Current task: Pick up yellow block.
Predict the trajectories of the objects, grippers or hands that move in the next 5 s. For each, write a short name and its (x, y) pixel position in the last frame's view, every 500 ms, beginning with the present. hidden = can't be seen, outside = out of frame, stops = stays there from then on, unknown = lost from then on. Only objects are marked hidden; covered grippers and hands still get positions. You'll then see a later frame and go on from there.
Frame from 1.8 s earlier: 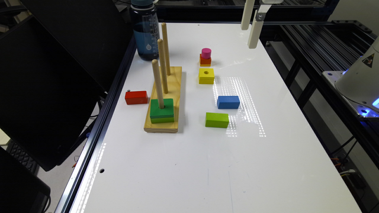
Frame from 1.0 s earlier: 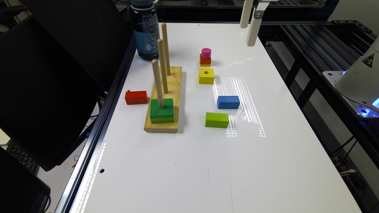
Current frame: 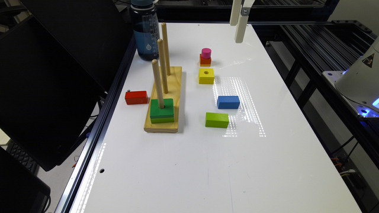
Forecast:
gripper: (235, 30) (231, 28) (221, 27) (221, 25) (217, 37) (216, 36) (213, 43) (212, 53) (211, 55) (210, 61) (210, 61)

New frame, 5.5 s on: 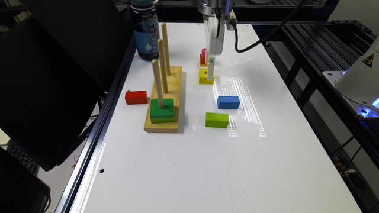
gripper: (210, 65) (206, 65) (204, 65) (206, 66) (207, 72) stops

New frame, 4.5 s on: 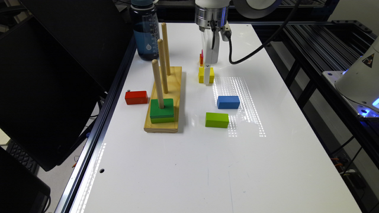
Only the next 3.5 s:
yellow block with hole: (206, 75) (206, 74) (206, 70) (206, 65) (206, 60) (209, 40) (212, 27) (214, 18)
gripper: (207, 72) (207, 72) (206, 72) (206, 68) (207, 59) (210, 40) (211, 33) (215, 20)

